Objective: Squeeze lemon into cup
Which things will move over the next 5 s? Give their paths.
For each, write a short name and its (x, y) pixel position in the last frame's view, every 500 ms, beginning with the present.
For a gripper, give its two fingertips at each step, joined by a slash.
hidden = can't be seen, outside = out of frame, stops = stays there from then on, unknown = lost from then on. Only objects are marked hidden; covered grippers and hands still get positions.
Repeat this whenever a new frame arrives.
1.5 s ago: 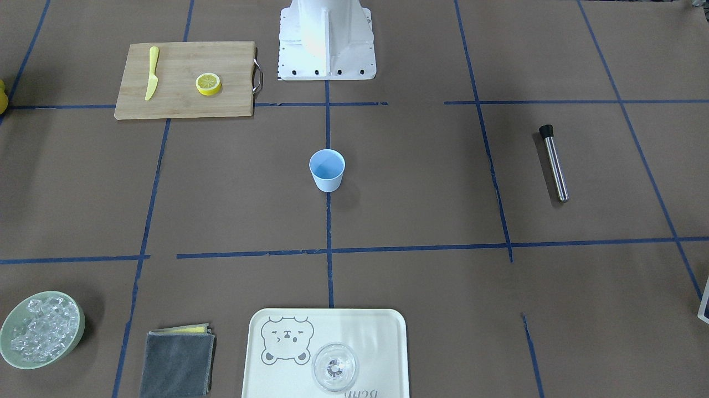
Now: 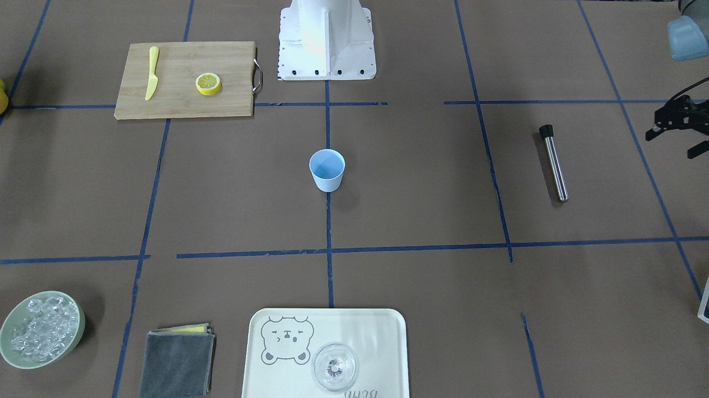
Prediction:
robot's left gripper: (689, 155)/(650, 138) (614, 163)/(577, 154) (589, 168)/(553, 162) (585, 167)/(548, 159) (580, 167)/(543, 158) (578, 168)/(541, 157) stops
robot's right gripper: outside outside outside (79, 123)/(44, 128) (180, 93)/(148, 96) (209, 76)/(176, 77) (220, 74)/(187, 74) (222, 77)/(189, 76) (225, 82)/(194, 81) (223, 85)/(195, 84) (221, 86)/(197, 85)

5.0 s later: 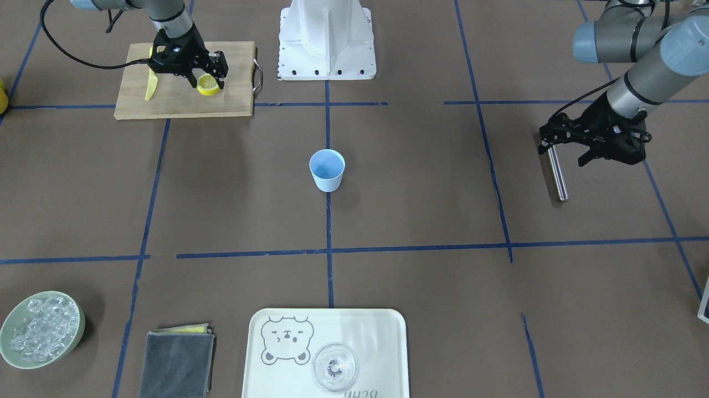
yellow lemon slice: (207, 82) (207, 81) (207, 81) (208, 80) (213, 77) (244, 97) (282, 123) (320, 149) (324, 161) (327, 172) (327, 172)
robot's right gripper: (221, 86)/(197, 85) (222, 85)/(197, 85) (220, 86)/(200, 85) (217, 87)/(202, 87) (221, 81)/(204, 80) (268, 104)/(251, 103) (316, 143)/(297, 141) (331, 158)/(311, 155) (333, 160)/(310, 157) (335, 160)/(307, 156) (325, 150)/(293, 146)

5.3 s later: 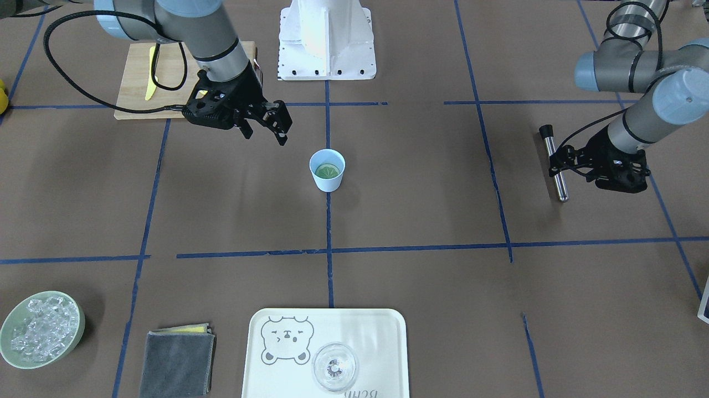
steel muddler with black tip: (554, 163) (554, 163) (554, 163) (554, 163) (531, 155) (495, 144) (454, 138) (407, 141) (359, 143) (327, 148) (328, 157)
robot's left gripper: (585, 178)/(551, 172) (584, 186)/(553, 183) (580, 188)/(549, 186) (573, 188)/(547, 188) (562, 188)/(551, 188) (530, 177)/(518, 174) (437, 153)/(423, 146) (371, 128)/(357, 117) (327, 139)/(312, 130) (332, 144)/(316, 139) (332, 156)/(317, 151)
robot's right gripper: (285, 142)/(253, 136) (272, 141)/(239, 134) (271, 142)/(238, 135) (271, 142)/(238, 135) (272, 140)/(239, 133) (272, 134)/(239, 128) (253, 128)/(221, 123) (220, 130)/(185, 122) (192, 129)/(156, 122) stops

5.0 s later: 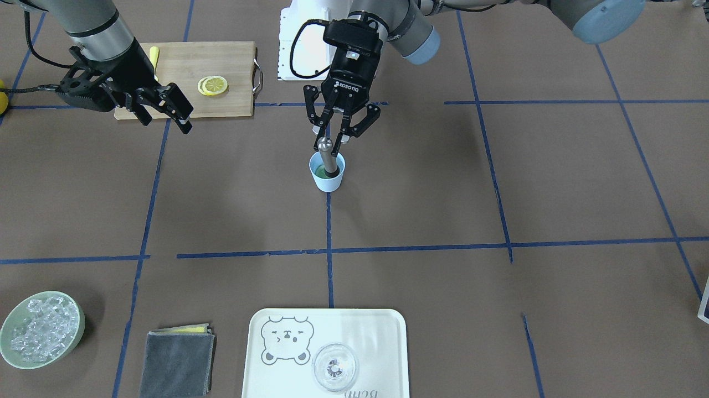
steel muddler with black tip: (328, 158) (327, 160) (326, 162) (326, 163) (324, 162) (313, 150) (293, 126) (351, 129) (424, 137) (478, 148) (521, 162)
robot's left gripper: (331, 156)/(316, 152) (322, 152)/(307, 147) (324, 157)/(310, 153) (327, 162)/(314, 158) (326, 161)/(312, 157) (308, 144)/(294, 139) (284, 113)/(269, 107) (322, 147)/(308, 139) (430, 165)/(416, 160) (493, 184)/(481, 184) (555, 204)/(542, 204)

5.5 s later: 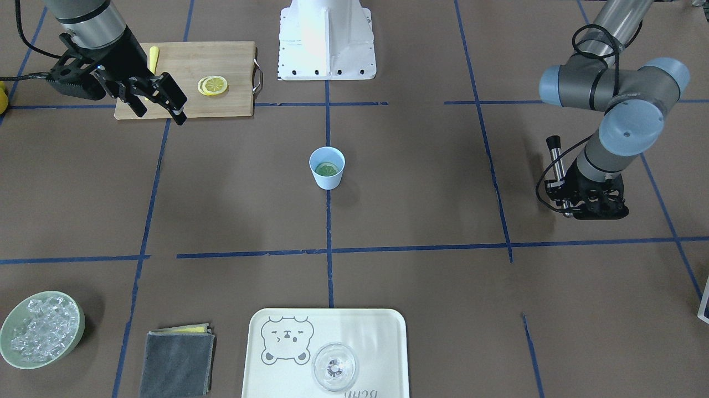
robot's left gripper: (570, 203)/(558, 203) (571, 203)/(559, 203) (572, 203)/(560, 204) (572, 204)/(560, 205) (580, 203)/(553, 205) (609, 206)/(568, 206) (704, 204)/(658, 195) outside outside outside outside
robot's right gripper: (182, 122)/(146, 114) (183, 116)/(146, 109) (183, 116)/(147, 109) (183, 117)/(147, 110) (184, 116)/(148, 109) (178, 115)/(142, 108) (112, 134)/(70, 129) outside outside outside outside

